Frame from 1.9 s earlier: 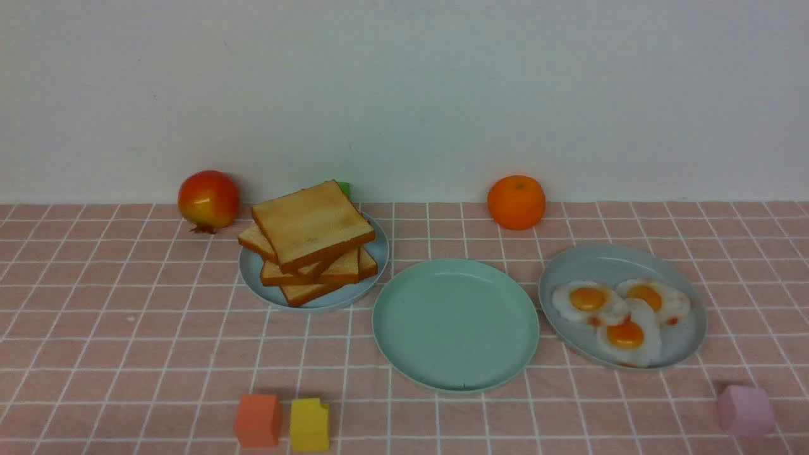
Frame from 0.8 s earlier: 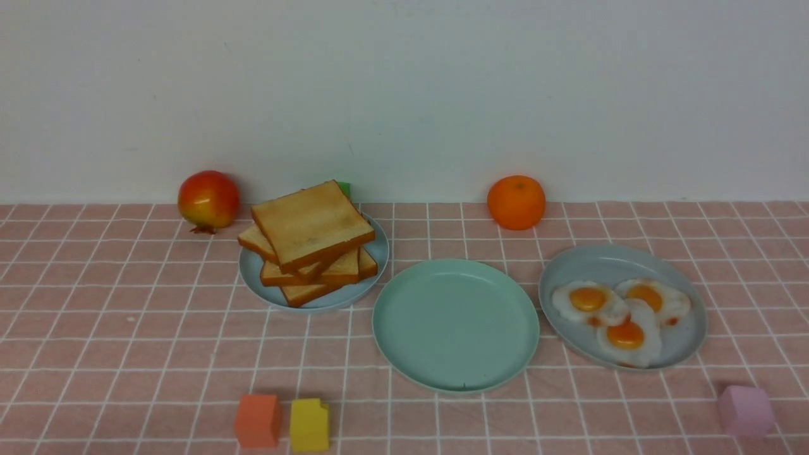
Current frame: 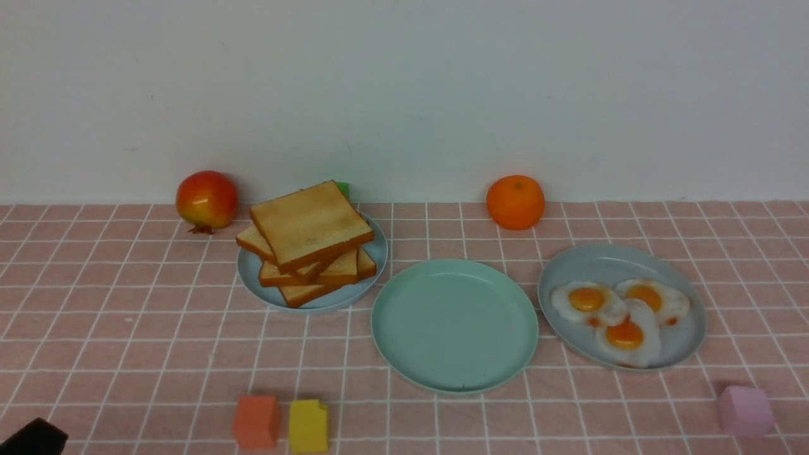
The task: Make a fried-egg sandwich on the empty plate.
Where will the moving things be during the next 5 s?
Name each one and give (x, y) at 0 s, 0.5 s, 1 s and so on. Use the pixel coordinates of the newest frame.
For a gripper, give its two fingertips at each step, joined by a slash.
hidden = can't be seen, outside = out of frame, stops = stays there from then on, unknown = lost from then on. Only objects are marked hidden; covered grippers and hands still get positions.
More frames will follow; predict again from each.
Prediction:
toast slice: (312, 224) (312, 224) (312, 224) (312, 224) (312, 224) (312, 224) (315, 221) (315, 200) (439, 264) (462, 307) (458, 318)
robot's left gripper: (33, 445)/(37, 436) (152, 355)/(153, 355) (300, 253)/(301, 254) (309, 222)/(323, 233) (314, 217)/(329, 235) (319, 226)/(337, 253) (325, 230)/(337, 249) (331, 203)/(340, 214) (467, 269)/(473, 284) (476, 329)/(481, 343) (469, 303)/(488, 346)

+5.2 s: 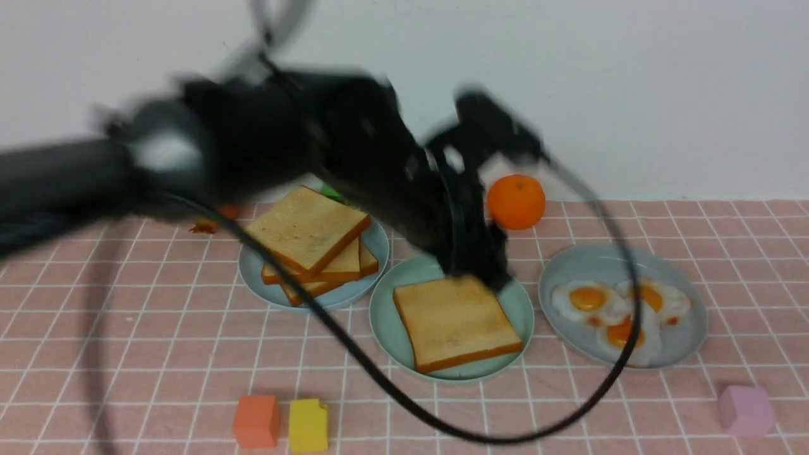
fried egg: (589, 302) (589, 302) (589, 302) (590, 302) (598, 291) (615, 269) (544, 284) hidden hidden (458, 313) (458, 313)
robot's left gripper: (478, 238)/(502, 265) (303, 309)/(305, 311) (185, 439)/(186, 441) outside outside outside outside outside outside outside (286, 281)/(287, 282)
robot's right gripper: outside (680, 323)/(683, 321) (575, 317)/(590, 288) (573, 335)/(588, 291) (583, 326)/(594, 296) (612, 293)/(615, 285) (562, 281)/(567, 272) (456, 313)/(460, 303) (453, 326)/(457, 314) (443, 312)/(477, 247) (657, 361)/(659, 360)

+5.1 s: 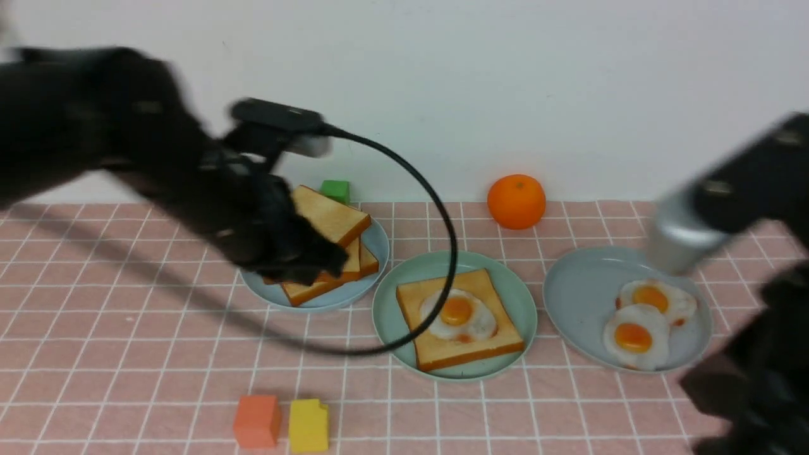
toast slice: (306, 230) (306, 230) (307, 231) (309, 232) (311, 233) (311, 232) (356, 232) (440, 274) (465, 303) stops
robot's left gripper: (306, 273)/(310, 275) (327, 228)/(353, 245) (330, 250)/(348, 264) (335, 244)/(339, 247) (327, 217)/(352, 237) (330, 244)/(350, 260) (340, 218)/(344, 221) (471, 321)/(473, 325) (476, 323)/(481, 334) (465, 301)/(484, 341) (342, 228)/(343, 229)
robot's right gripper: (693, 387)/(693, 387) (776, 401)/(777, 400) (773, 414)/(775, 412) (766, 442)/(768, 438) (765, 442)/(769, 438) (765, 444)/(769, 439) (792, 447)/(796, 441) outside outside outside outside

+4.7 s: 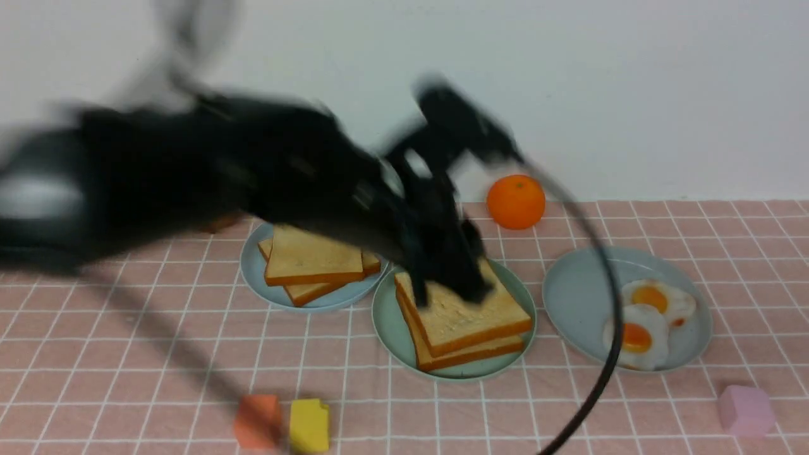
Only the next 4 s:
robot's left gripper: (462, 241)/(481, 260) (254, 347)/(255, 349) outside outside outside outside outside outside outside

